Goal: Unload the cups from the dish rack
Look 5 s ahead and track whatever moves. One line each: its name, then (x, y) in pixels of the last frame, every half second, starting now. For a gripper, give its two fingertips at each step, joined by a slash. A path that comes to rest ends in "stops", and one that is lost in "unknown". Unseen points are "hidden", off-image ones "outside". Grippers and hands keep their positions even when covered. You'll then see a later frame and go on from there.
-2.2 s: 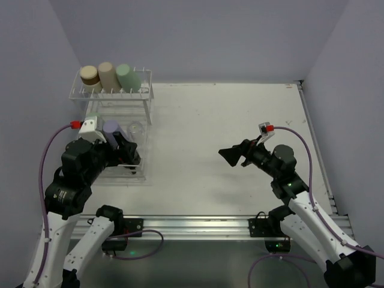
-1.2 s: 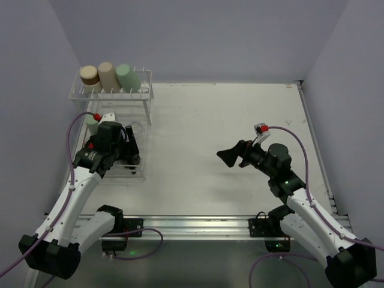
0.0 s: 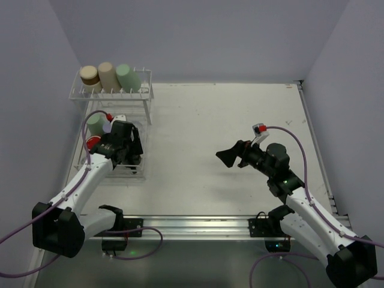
black mug: (131, 158) (131, 151) (136, 138) (163, 138) (184, 140) (198, 139) (242, 112) (260, 118) (263, 120) stops
robot's left gripper: (120, 153)/(137, 149) (119, 149)/(137, 145) (122, 136)/(140, 133) (160, 133)/(168, 131) (181, 136)/(186, 138) (175, 131)/(185, 135) (149, 147)/(167, 153) (147, 147)/(165, 154) (142, 147)/(162, 152) (124, 148)/(147, 146) (97, 152)/(120, 142)
robot's right gripper: (217, 153)/(230, 150) (216, 153)/(229, 150) (213, 150)/(222, 147) (200, 150)/(203, 146) (192, 146)/(193, 142) (193, 146)/(193, 145) (235, 106)/(236, 107) (256, 118)/(257, 118) (250, 117)/(262, 118) (234, 105)/(250, 106) (214, 135)/(228, 133)

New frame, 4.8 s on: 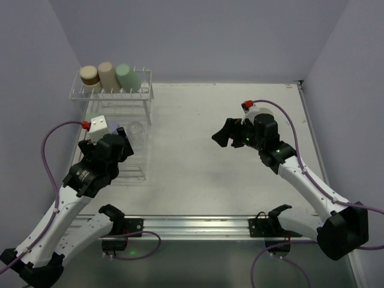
clear glass: hidden (110, 155) (110, 155) (110, 155) (112, 153) (121, 144) (162, 142) (176, 143) (195, 134) (227, 119) (230, 124)
robot's left gripper: (100, 151)/(124, 142) (96, 155)/(118, 146) (96, 159)/(117, 151) (98, 161)/(118, 153) (103, 158)/(118, 151) (112, 142)/(127, 137) (153, 139)/(160, 139) (168, 139)/(172, 141) (155, 134)/(168, 137) (132, 145)/(152, 146) (130, 145)/(150, 146)
robot's right gripper: (213, 136)/(227, 134) (214, 134)/(228, 131) (214, 134)/(228, 131) (215, 133)/(229, 130) (215, 133)/(229, 130) (208, 138)/(218, 134) (188, 149)/(191, 144) (183, 144)/(184, 142) (195, 133)/(195, 133) (219, 124)/(219, 124) (223, 125)/(226, 124)

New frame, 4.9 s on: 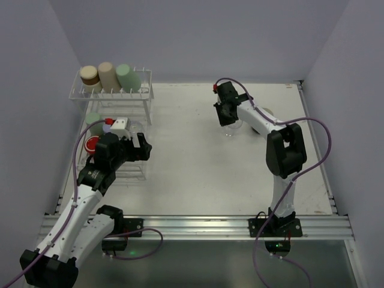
clear glass: (136, 132) (136, 132) hidden hidden hidden hidden (144, 132) (165, 141) (174, 138) (212, 110) (236, 105)
robot's left gripper: (131, 145)/(151, 146) (123, 142)/(144, 140) (126, 138)/(145, 132) (127, 134)/(145, 128) (127, 130)/(144, 125) (127, 128)/(141, 124) (130, 128)/(144, 124) (157, 141)/(163, 139) (160, 141)/(165, 140) (135, 134)/(153, 137) (135, 148)/(154, 152)
robot's right gripper: (223, 124)/(225, 124) (218, 126)/(233, 123) (220, 124)/(235, 121) (216, 126)/(230, 123) (214, 127)/(228, 123) (213, 127)/(227, 124) (189, 148)/(199, 142) (176, 150)/(181, 147) (173, 143)/(173, 142) (210, 107)/(210, 107) (227, 108)/(228, 108)

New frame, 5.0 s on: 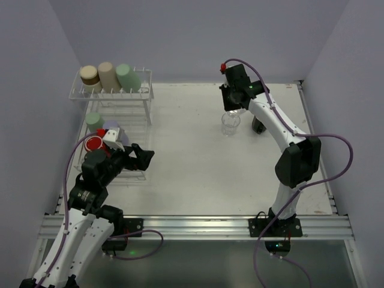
clear glass: (236, 105) (233, 113) (231, 117) hidden (231, 117) stops
lavender cup: (116, 134) (116, 134) (116, 134) (116, 134) (116, 134) (116, 134) (118, 135) (131, 134) (156, 138) (166, 136) (190, 117)
robot's left gripper: (135, 148)/(154, 151) (135, 148)/(154, 151) (130, 146)/(149, 149) (110, 148)/(131, 141) (107, 138)/(127, 129) (103, 131)/(123, 122) (107, 130)/(120, 124) (109, 127)/(123, 122) (146, 136)/(152, 135) (153, 141)/(160, 142) (125, 139)/(144, 141)
robot's right gripper: (227, 108)/(228, 107) (226, 115)/(226, 115) (220, 117)/(228, 115) (206, 127)/(217, 123) (204, 143)/(215, 138) (203, 141)/(213, 137) (201, 142)/(211, 138) (193, 147)/(202, 142) (175, 151)/(181, 145) (171, 143)/(171, 143) (184, 114)/(184, 114)

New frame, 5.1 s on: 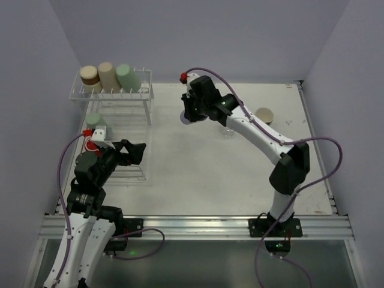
lavender cup: (194, 113) (203, 120) stops
red mug: (98, 148) (98, 148) (98, 148) hidden (98, 148) (98, 148) (98, 148) (100, 148) (106, 143) (132, 135) (158, 140)
robot's left gripper: (126, 142)/(145, 143) (127, 143)/(146, 145) (121, 143)/(141, 143) (103, 136)/(125, 129) (91, 141)/(111, 130) (85, 150)/(105, 139) (87, 151)/(107, 141) (89, 149)/(107, 139) (93, 144)/(111, 135) (117, 137)/(132, 131) (149, 137)/(156, 141)
robot's right gripper: (186, 115)/(187, 115) (196, 124)/(196, 123) (189, 126)/(203, 118) (194, 129)/(210, 120) (197, 138)/(212, 130) (195, 138)/(210, 130) (194, 139)/(209, 131) (194, 140)/(208, 131) (192, 140)/(206, 132) (195, 147)/(204, 144) (180, 147)/(183, 149)

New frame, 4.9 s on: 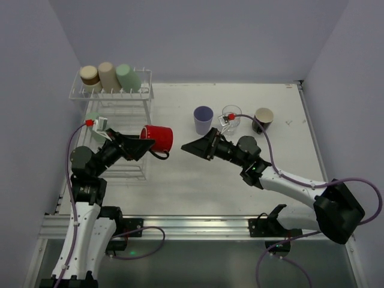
red mug: (157, 140) (165, 145) (170, 145) (208, 147) (248, 150) (258, 149) stops
robot's left gripper: (145, 137)/(154, 140) (154, 141)/(160, 145) (161, 144)/(165, 149) (138, 135)/(154, 140) (132, 145)/(150, 149) (129, 145)/(149, 148) (113, 147)/(134, 142) (94, 136)/(114, 126) (90, 126)/(110, 118) (85, 125)/(105, 118) (86, 121)/(104, 115)
robot's right gripper: (182, 147)/(186, 149) (173, 147)/(174, 146) (169, 144)/(169, 144) (208, 143)/(209, 143) (246, 150)/(247, 150) (248, 143)/(253, 143) (238, 132)/(254, 134) (227, 137)/(241, 137) (226, 137)/(239, 136) (224, 139)/(237, 137) (220, 141)/(233, 139)

